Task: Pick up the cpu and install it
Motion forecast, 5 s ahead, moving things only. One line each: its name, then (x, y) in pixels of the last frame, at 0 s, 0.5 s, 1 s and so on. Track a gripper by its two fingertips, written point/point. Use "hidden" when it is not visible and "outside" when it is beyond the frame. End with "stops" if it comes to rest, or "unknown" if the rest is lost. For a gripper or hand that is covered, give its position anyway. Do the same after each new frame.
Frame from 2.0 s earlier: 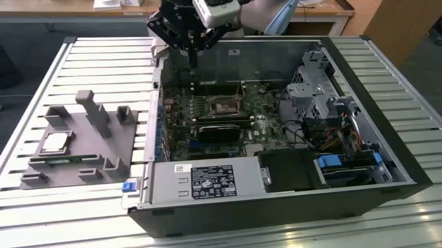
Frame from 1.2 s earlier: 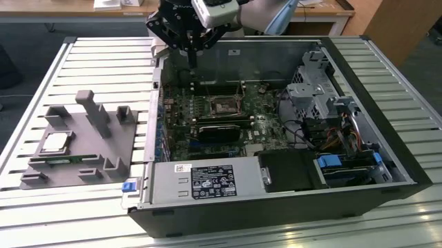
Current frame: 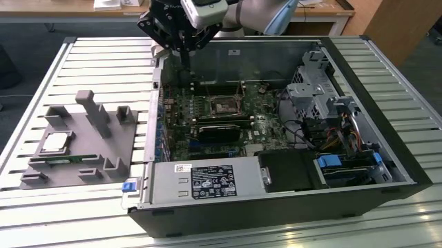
gripper: (188, 74)/(188, 74) (186, 75)/(185, 75) (184, 75)/(184, 75) (183, 75)/(182, 75) (181, 75)/(181, 75) (180, 75)/(179, 75) (178, 75)/(178, 75) (177, 75)/(176, 75) (175, 75)/(175, 75) stops

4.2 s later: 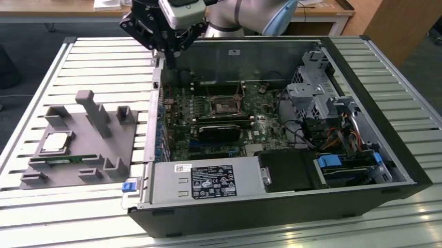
gripper: (174, 75)/(174, 75) (173, 75)/(172, 75) (171, 76)/(171, 76) (170, 76)/(169, 76) (168, 76)/(168, 76) (166, 76)/(166, 76) (165, 76)/(164, 76) (163, 76)/(163, 76) (161, 76)/(161, 76) stops

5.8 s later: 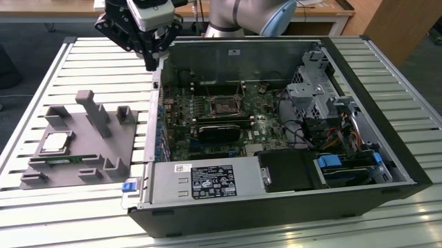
gripper: (155, 77)/(155, 77) (154, 77)/(153, 77) (152, 77)/(152, 77) (150, 77)/(150, 77) (149, 77)/(148, 77) (147, 78)/(147, 78) (145, 78)/(145, 78) (144, 78)/(143, 78) (142, 78)/(142, 78) stops

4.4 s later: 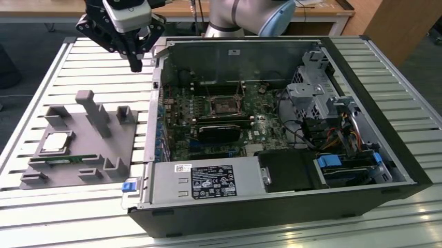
gripper: (141, 78)/(141, 78) (140, 78)/(139, 78) (138, 78)/(138, 78) (137, 78)/(136, 78) (135, 78)/(135, 78) (134, 79)/(133, 79) (132, 79)/(132, 79) (131, 79)/(130, 79) (129, 79)/(129, 79) (127, 79)/(127, 79) (122, 80)/(121, 80)

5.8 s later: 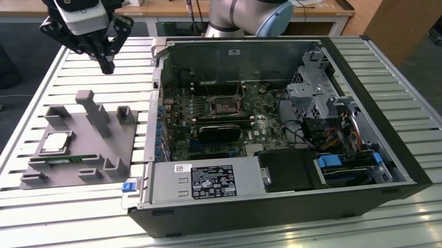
gripper: (114, 80)/(114, 80) (111, 80)/(110, 80) (107, 80)/(107, 80) (103, 81)/(103, 81) (100, 81)/(99, 81) (96, 81)/(96, 81) (94, 81)/(94, 81) (91, 81)/(91, 81) (86, 82)/(86, 82) (80, 82)/(79, 82) (70, 83)/(70, 83)

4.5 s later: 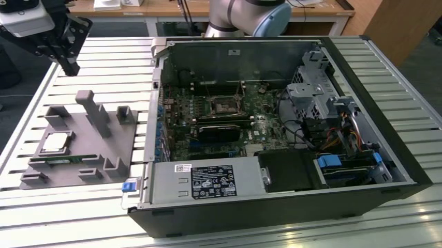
gripper: (80, 82)/(79, 82) (70, 83)/(70, 83) (60, 84)/(60, 84) (50, 85)/(50, 85) (40, 86)/(40, 86) (32, 87)/(32, 87) (24, 88)/(23, 88) (15, 88)/(15, 88) (8, 89)/(8, 89) stops

